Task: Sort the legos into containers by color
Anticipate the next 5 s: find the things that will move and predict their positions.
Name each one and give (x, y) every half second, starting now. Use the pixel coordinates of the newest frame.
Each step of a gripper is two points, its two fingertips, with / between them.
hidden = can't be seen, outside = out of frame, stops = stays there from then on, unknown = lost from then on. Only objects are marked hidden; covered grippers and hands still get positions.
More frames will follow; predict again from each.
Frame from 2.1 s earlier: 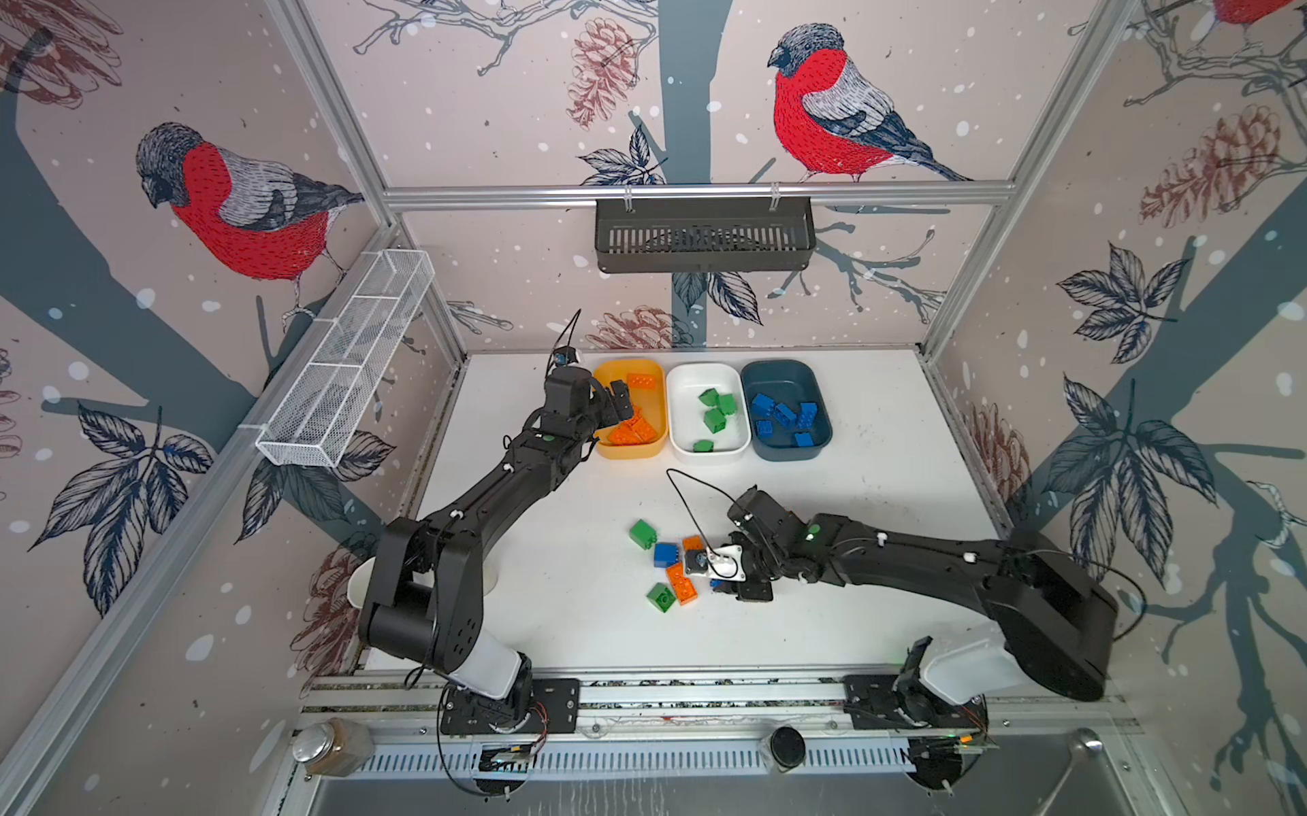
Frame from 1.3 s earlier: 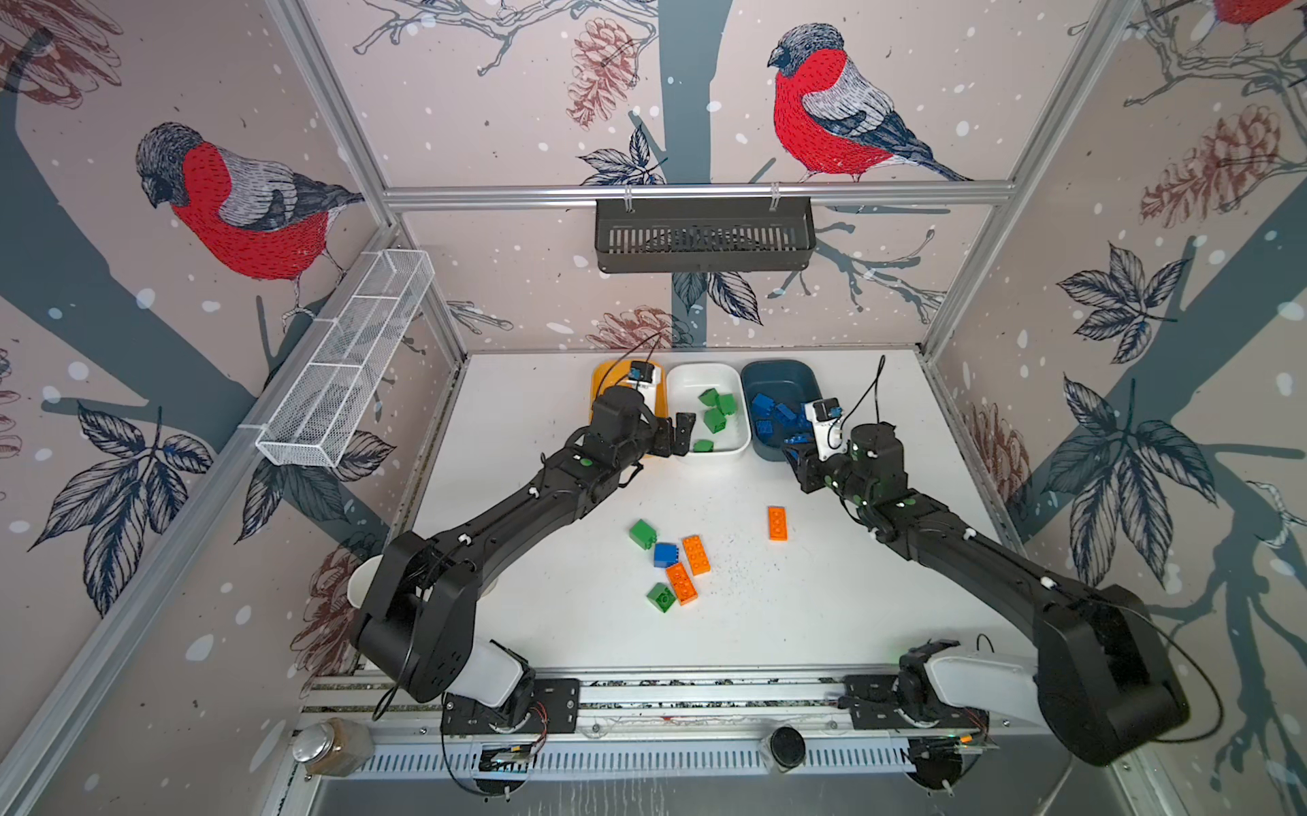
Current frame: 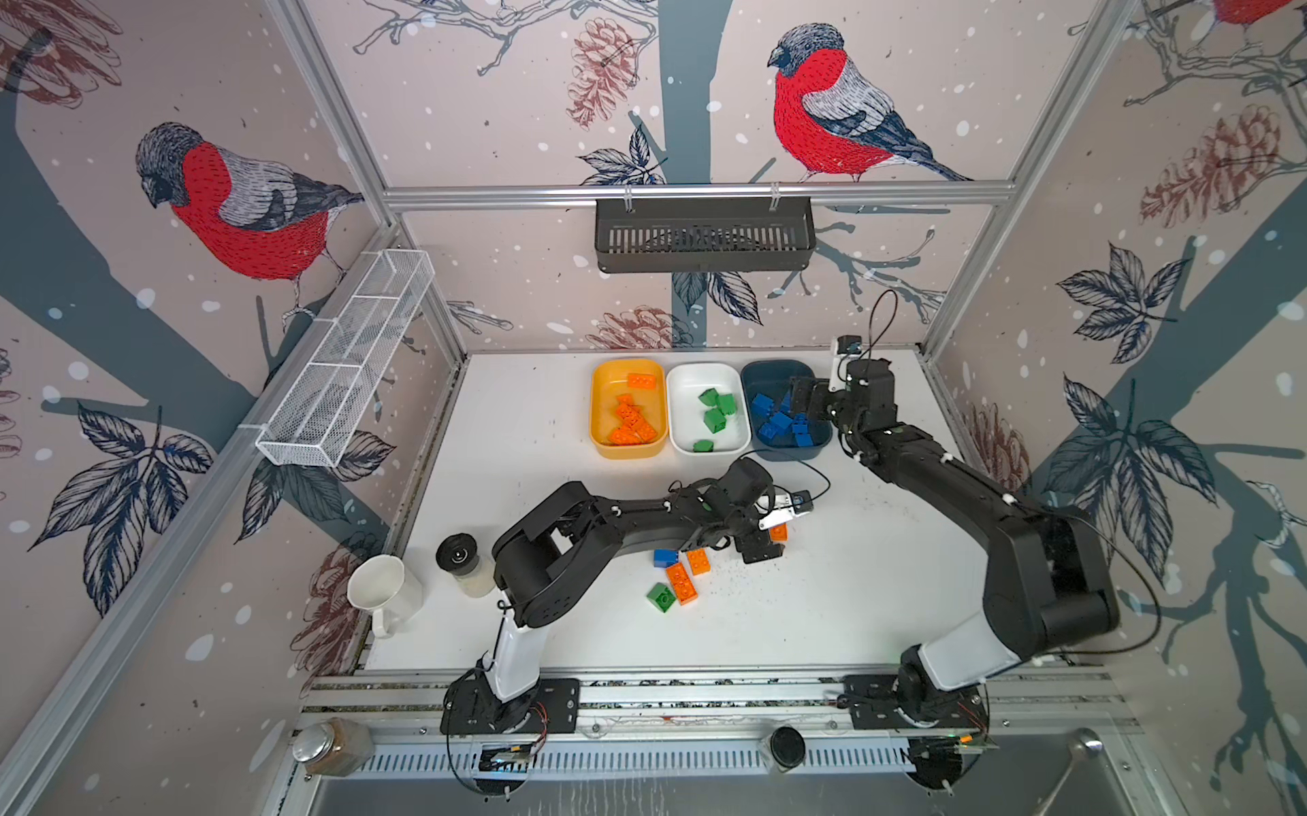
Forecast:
orange lego brick: (776, 522) (776, 522) (773, 522) (754, 515) (703, 481) hidden hidden hidden (633, 410) hidden (633, 410)
left gripper: (786, 520)/(770, 557) (788, 526)/(766, 548) (785, 530)/(758, 537) (764, 522)/(742, 527) (717, 490)/(692, 500) (651, 424)/(641, 441) (647, 396)/(640, 417) (650, 380)/(648, 409) (643, 386)/(645, 417) (662, 433)/(658, 462) (703, 512)/(680, 526)
right gripper: (796, 414)/(798, 381) (825, 431)/(830, 396) (837, 437)/(840, 404) (831, 436)/(836, 404) (803, 435)/(807, 404) (796, 430)/(803, 402) (807, 433)/(811, 402) (810, 434)/(814, 401) stops

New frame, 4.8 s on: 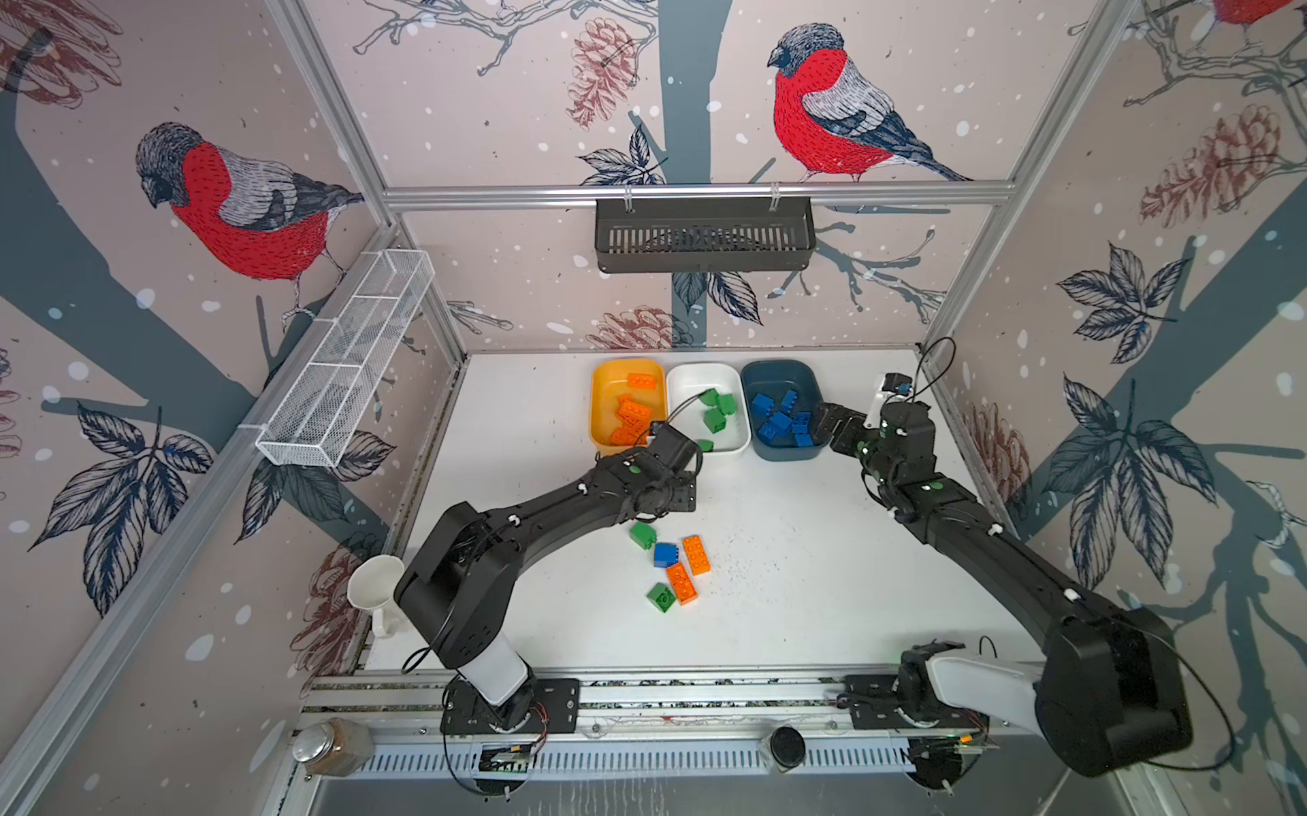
orange lego brick: (694, 553) (694, 553) (691, 556) (671, 506) (641, 435) (639, 417) (643, 405) stops
left gripper: (696, 486)/(680, 510) (713, 553)/(680, 549) (707, 556)/(679, 550) (685, 506)/(658, 501) (654, 432)/(629, 431) (650, 411)/(627, 413) (655, 390)/(625, 398) (657, 381)/(628, 394) (651, 369)/(641, 397) (628, 382)/(630, 412) (618, 386)/(622, 416)
right gripper: (813, 435)/(823, 404) (813, 437)/(823, 404) (808, 440)/(817, 407) (779, 452)/(781, 419) (755, 464)/(750, 429) (752, 465)/(746, 430) (739, 477)/(730, 443) (723, 502)/(704, 471) (703, 541)/(679, 513) (679, 568)/(656, 545) (672, 573)/(651, 554)

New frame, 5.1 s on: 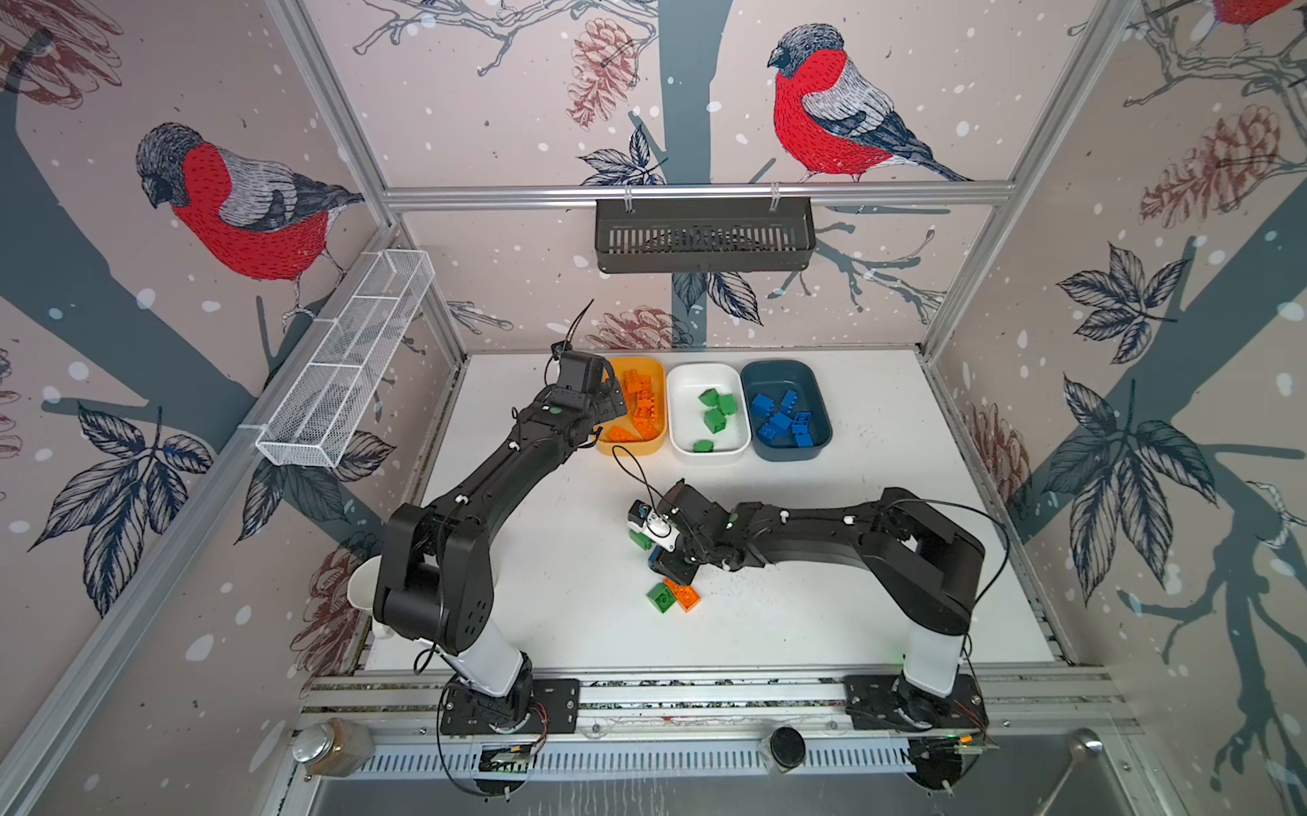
blue lego brick: (660, 559) (684, 530) (717, 490) hidden hidden hidden (782, 437) (782, 437) (782, 437) hidden hidden
green lego brick: (643, 532) (643, 532) (643, 532) (643, 532) (643, 532) (643, 532) (644, 533) (651, 535) (669, 490) (678, 454) (687, 419)
left gripper: (617, 386)/(621, 416) (618, 389)/(622, 419) (624, 399)/(628, 430) (633, 412)/(637, 443) (649, 445)/(645, 475) (657, 502)/(629, 524) (664, 531)/(622, 550) (665, 529)/(637, 541) (686, 481)/(656, 493) (701, 438)/(669, 452) (716, 396)/(682, 410)
right gripper: (672, 573)/(651, 555) (693, 541)/(675, 523) (740, 483)/(730, 461) (778, 435)/(778, 410) (768, 443)/(764, 410) (776, 439)/(776, 404) (774, 441)/(776, 404) (774, 441)/(776, 406) (767, 450)/(767, 415) (759, 467)/(751, 432) (751, 484)/(734, 449)

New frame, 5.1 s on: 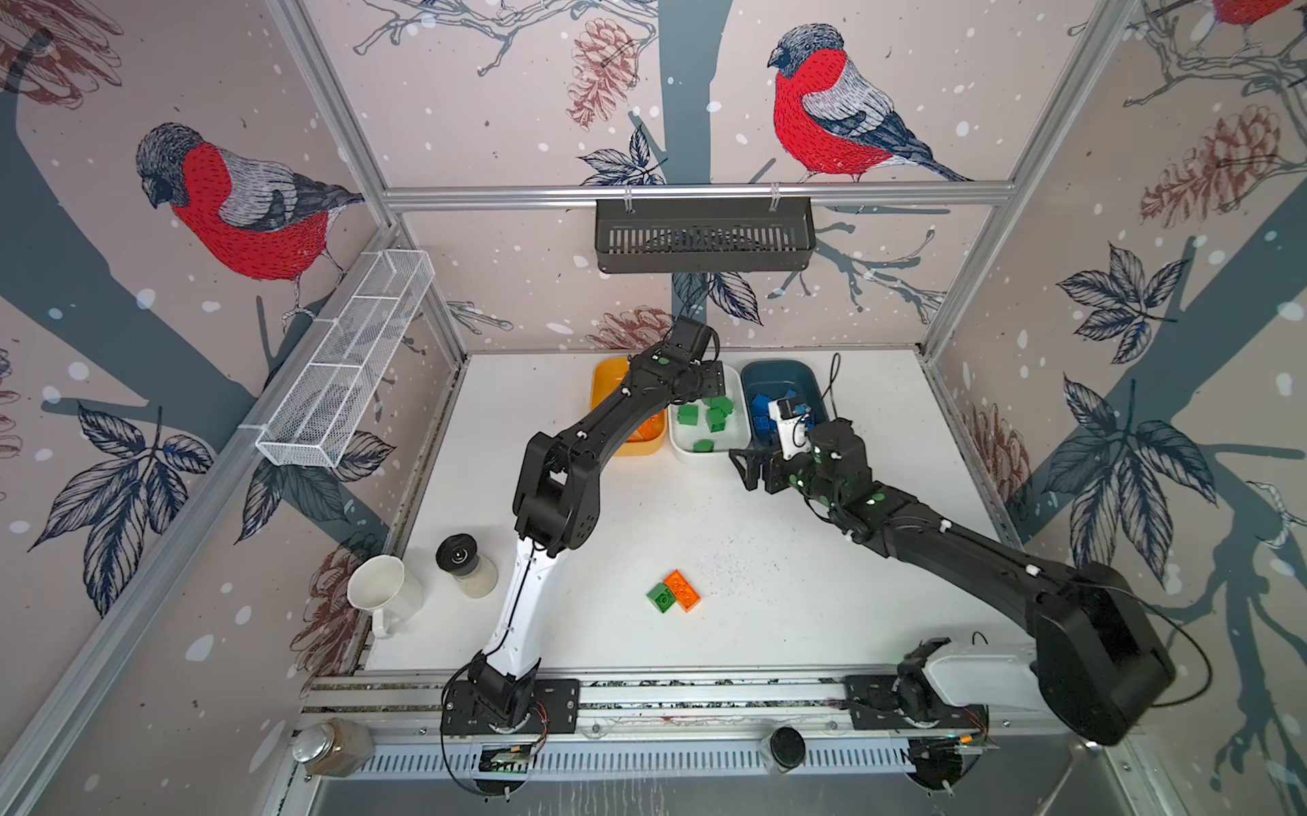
green lego brick: (662, 596) hidden hidden hidden hidden hidden hidden hidden (729, 437) stops
left gripper: (719, 388)/(684, 402) (652, 400)/(639, 422) (590, 412)/(596, 441) (587, 412)/(593, 441) (592, 414)/(598, 442) (602, 419)/(607, 448) (625, 435)/(625, 466) (671, 474)/(662, 507) (709, 524)/(691, 555) (714, 564)/(687, 576) (710, 583)/(679, 575)
right gripper: (749, 488)/(731, 453) (710, 561)/(693, 520) (674, 630)/(658, 583) (671, 617)/(658, 582) (669, 602)/(659, 574) (690, 552)/(682, 527) (718, 475)/(710, 452) (730, 445)/(719, 419) (758, 443)/(749, 412) (798, 442)/(800, 410) (810, 446)/(814, 415)

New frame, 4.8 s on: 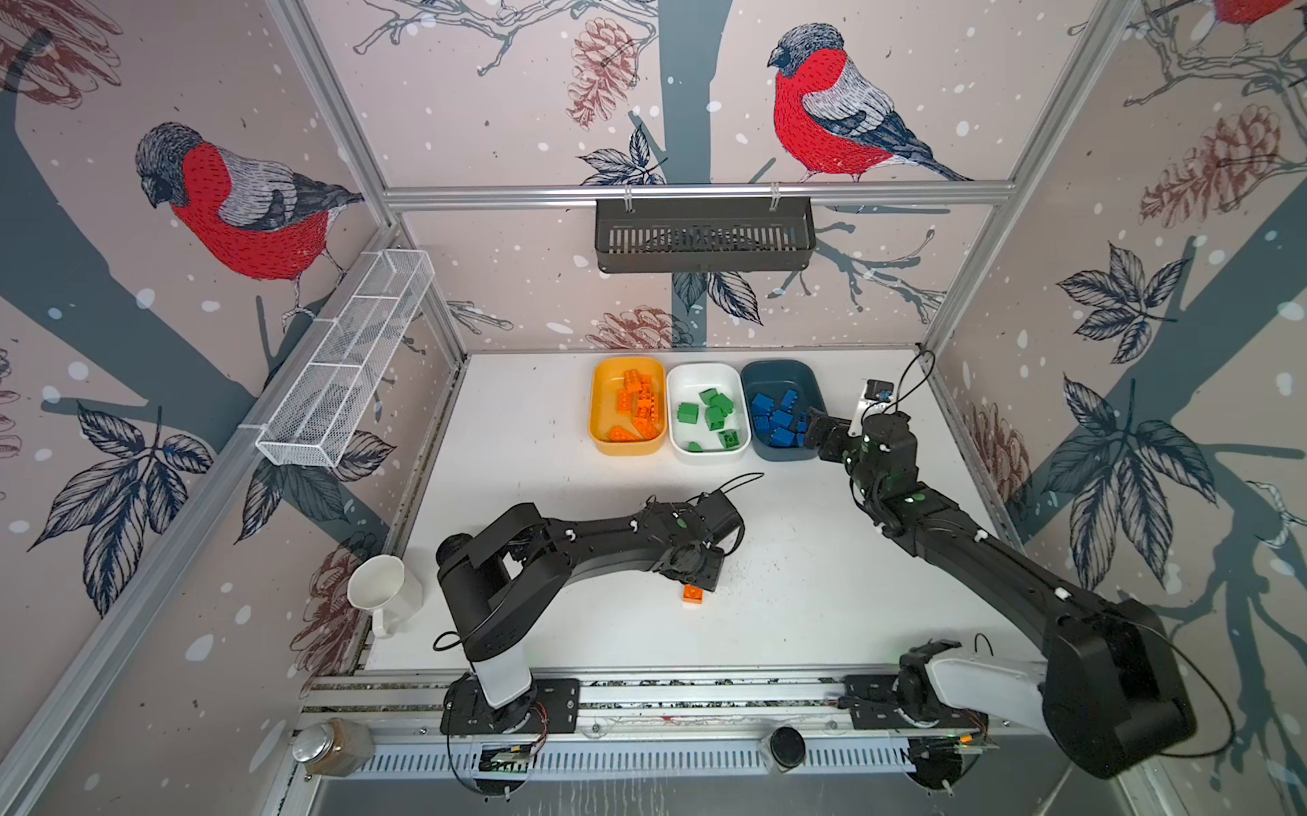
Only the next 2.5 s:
orange lego brick: (694, 581) (692, 583) (686, 545) (637, 420) stops
left gripper: (713, 583)/(678, 575) (707, 583)/(680, 575) (700, 545)/(674, 537) (651, 412)/(627, 416) (624, 427)/(578, 438) (562, 481)/(490, 490)
right gripper: (809, 447)/(813, 416) (811, 445)/(815, 412) (811, 441)/(815, 408) (831, 451)/(843, 418) (862, 483)/(872, 450) (847, 500)/(854, 465)

